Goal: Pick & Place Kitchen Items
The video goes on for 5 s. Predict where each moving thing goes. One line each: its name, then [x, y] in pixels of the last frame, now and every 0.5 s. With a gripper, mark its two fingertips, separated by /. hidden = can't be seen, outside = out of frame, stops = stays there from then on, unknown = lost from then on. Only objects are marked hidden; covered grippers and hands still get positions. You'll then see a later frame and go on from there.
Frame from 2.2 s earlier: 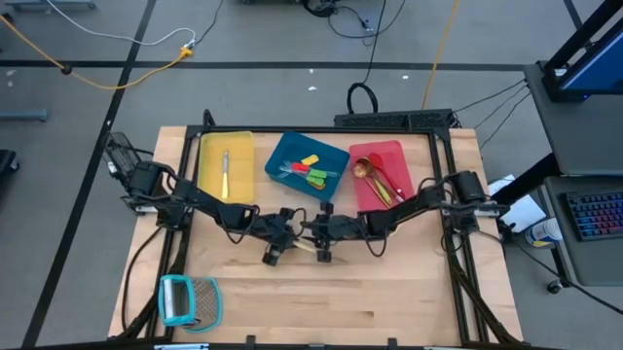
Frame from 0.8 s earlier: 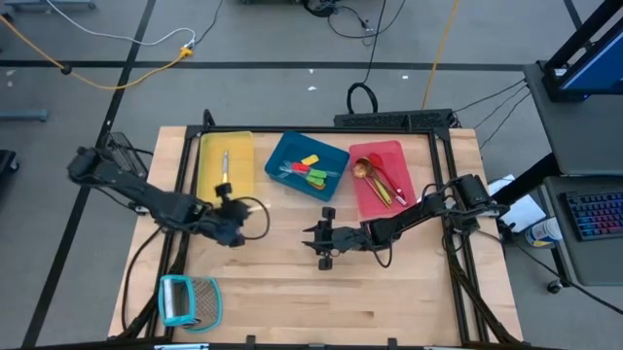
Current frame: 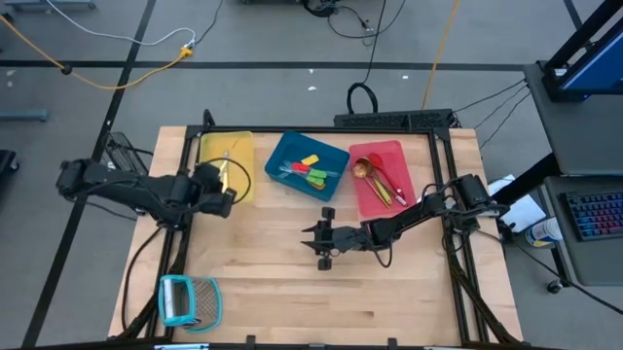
cream-handled knife: [408, 213] [408, 213] [408, 213] [408, 213] [408, 213] [408, 213] [408, 213] [409, 212] [414, 205] [411, 201] [416, 196]
robot's left gripper: [215, 176]/[219, 178] [212, 181]/[215, 182] [212, 180]/[216, 181] [215, 179]/[218, 179] [227, 172]/[230, 173] [254, 168]/[257, 169] [257, 174]/[260, 176] [259, 177]/[261, 179] stops
robot's right gripper: [302, 241]/[303, 232] [300, 240]/[301, 231] [299, 240]/[300, 231] [299, 240]/[300, 231] [300, 240]/[301, 231] [310, 245]/[312, 236] [347, 229]/[354, 223] [387, 219]/[395, 217] [398, 219]/[406, 219] [406, 219]/[411, 219] [419, 213]/[424, 213]

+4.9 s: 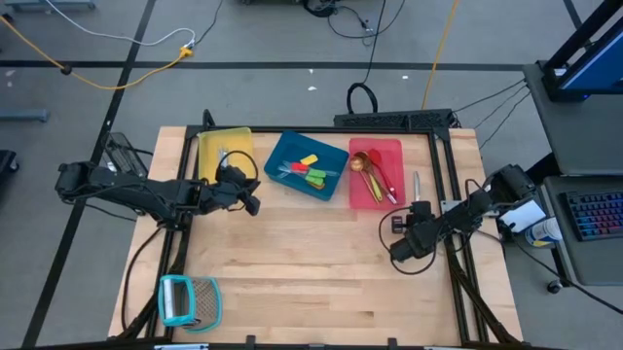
cream-handled knife: [418, 198] [410, 188] [388, 170] [352, 183] [319, 200] [299, 215] [295, 217] [293, 219] [294, 220] [293, 219] [280, 211]
robot's left gripper: [259, 180]/[261, 182] [259, 183]/[262, 185] [260, 183]/[262, 185] [264, 191]/[266, 193] [279, 217]/[280, 220] [296, 224]/[296, 228] [296, 224]/[297, 227] [302, 215]/[303, 229] [307, 218]/[307, 227] [307, 219]/[307, 224] [303, 216]/[304, 220]
robot's right gripper: [419, 213]/[424, 213] [411, 207]/[416, 206] [392, 193]/[397, 191] [365, 198]/[369, 195] [328, 215]/[330, 210] [317, 226]/[318, 220] [311, 227]/[311, 221] [311, 227]/[311, 222] [312, 229]/[311, 223] [312, 229]/[311, 223] [311, 223]/[312, 210]

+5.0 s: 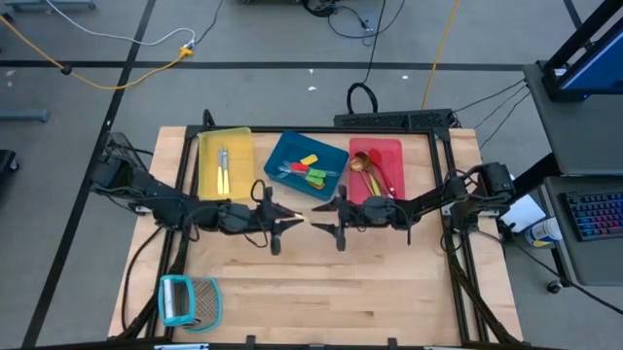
cream-handled knife: [280, 211] [252, 184] [233, 167] [233, 159] [236, 163] stops
robot's left gripper: [303, 216]/[304, 220] [270, 190]/[272, 192] [232, 170]/[234, 171] [232, 171]/[235, 171] [235, 171]/[238, 171] [237, 167]/[240, 168] [237, 167]/[243, 169] [242, 162]/[248, 164] [254, 172]/[258, 177] [260, 188]/[262, 196] [248, 190]/[248, 192]

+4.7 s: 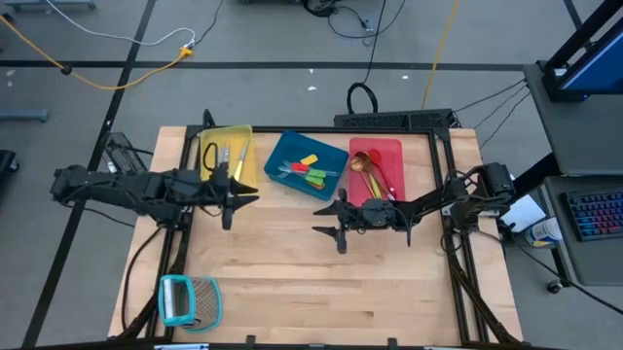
robot's left gripper: [259, 190]/[260, 196] [240, 188]/[240, 188] [232, 190]/[232, 190] [237, 196]/[237, 197] [240, 199]/[240, 200] stops
robot's right gripper: [312, 226]/[313, 214] [312, 224]/[313, 213] [330, 214]/[330, 214] [349, 211]/[349, 211] [374, 203]/[374, 203] [383, 199]/[383, 199] [391, 200]/[391, 200] [395, 201]/[395, 201] [391, 204]/[391, 203] [390, 204]/[390, 204] [388, 208]/[388, 208]

